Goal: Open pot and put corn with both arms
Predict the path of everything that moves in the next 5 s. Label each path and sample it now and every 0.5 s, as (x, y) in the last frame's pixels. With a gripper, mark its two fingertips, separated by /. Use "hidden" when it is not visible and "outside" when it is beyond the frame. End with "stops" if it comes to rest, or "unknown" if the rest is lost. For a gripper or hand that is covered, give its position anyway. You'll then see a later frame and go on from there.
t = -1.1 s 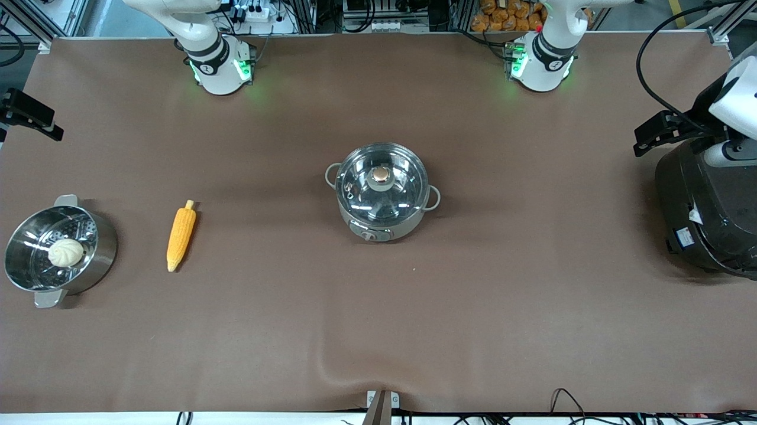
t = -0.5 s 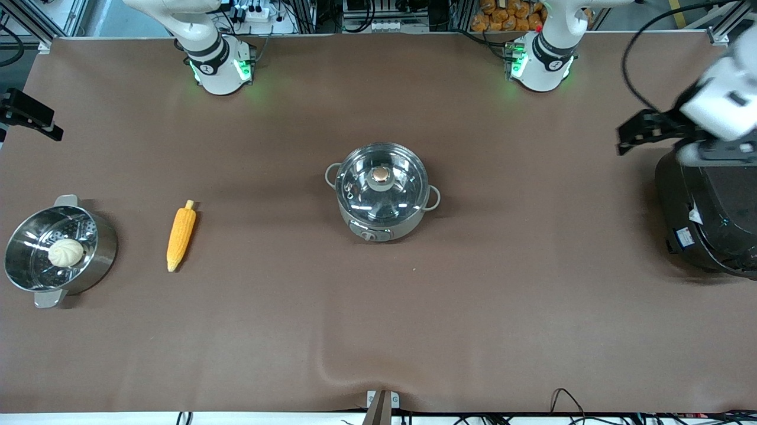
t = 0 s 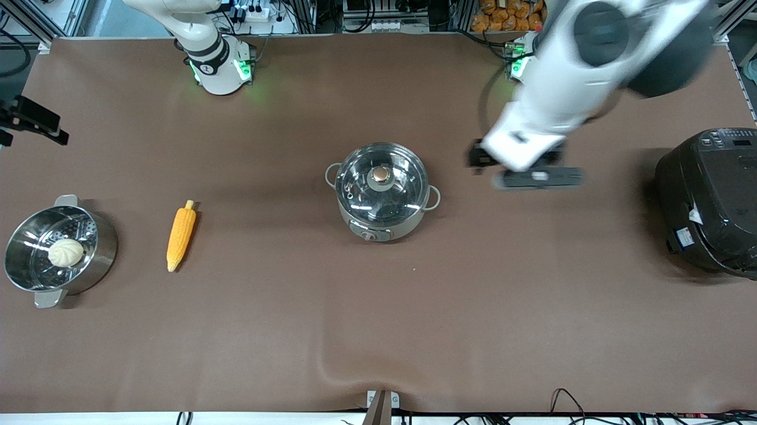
yellow corn cob: (181, 235) (181, 235) (181, 235) (181, 235) (184, 236) (187, 237) (187, 240) (198, 238) (247, 223) (290, 211) (325, 204)
glass pot lid: (382, 184) (382, 184) (382, 184) (382, 184) (387, 185) (400, 186) (505, 200) (583, 212) (570, 217) (561, 219) (560, 219)
robot's left gripper: (477, 171)/(522, 169) (381, 167)/(419, 161) (361, 178)/(396, 171) (366, 181)/(396, 174) (372, 180)/(390, 177) (387, 179)/(406, 174) (511, 182)/(535, 180) (589, 219)/(610, 219) (567, 226)/(585, 226) (554, 215)/(571, 215) (555, 213)/(571, 214)
robot's right gripper: (14, 142)/(66, 141) (55, 178)/(100, 176) (107, 211)/(145, 210) (144, 221)/(176, 219) (160, 225)/(187, 228) (172, 229)/(194, 231) (178, 232)/(195, 234) (183, 238)/(194, 238) (209, 235)/(220, 235) (306, 183)/(319, 185) (362, 181)/(374, 184)

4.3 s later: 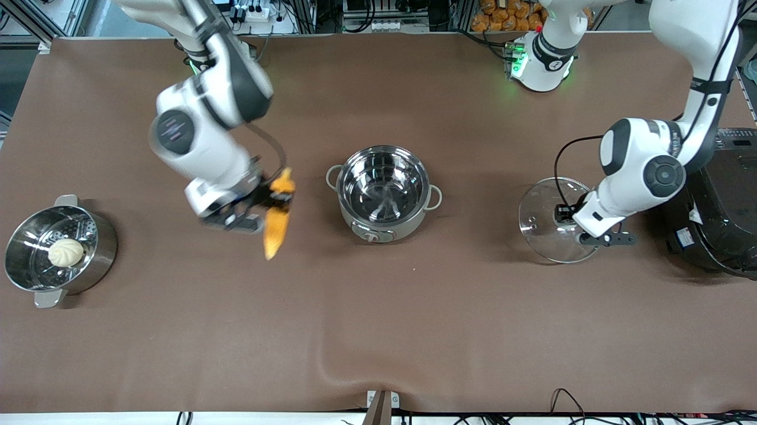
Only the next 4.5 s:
yellow corn cob: (277, 214) (311, 207) (346, 200) (381, 193) (381, 188) stops
robot's left gripper: (560, 220)/(577, 220) (553, 213)/(569, 214) (556, 218)/(578, 217) (586, 231)/(623, 229) (614, 222)/(660, 219) (645, 189)/(697, 186) (647, 162)/(700, 158) (645, 158)/(697, 153) (637, 145)/(688, 141) (629, 145)/(680, 142)
robot's right gripper: (273, 208)/(286, 210) (348, 167)/(360, 170) (386, 176)/(398, 178) (370, 182)/(397, 189) (307, 189)/(343, 201) (179, 188)/(218, 202) (86, 148)/(132, 155) (26, 136)/(71, 140) (21, 142)/(75, 143) outside/(55, 143)

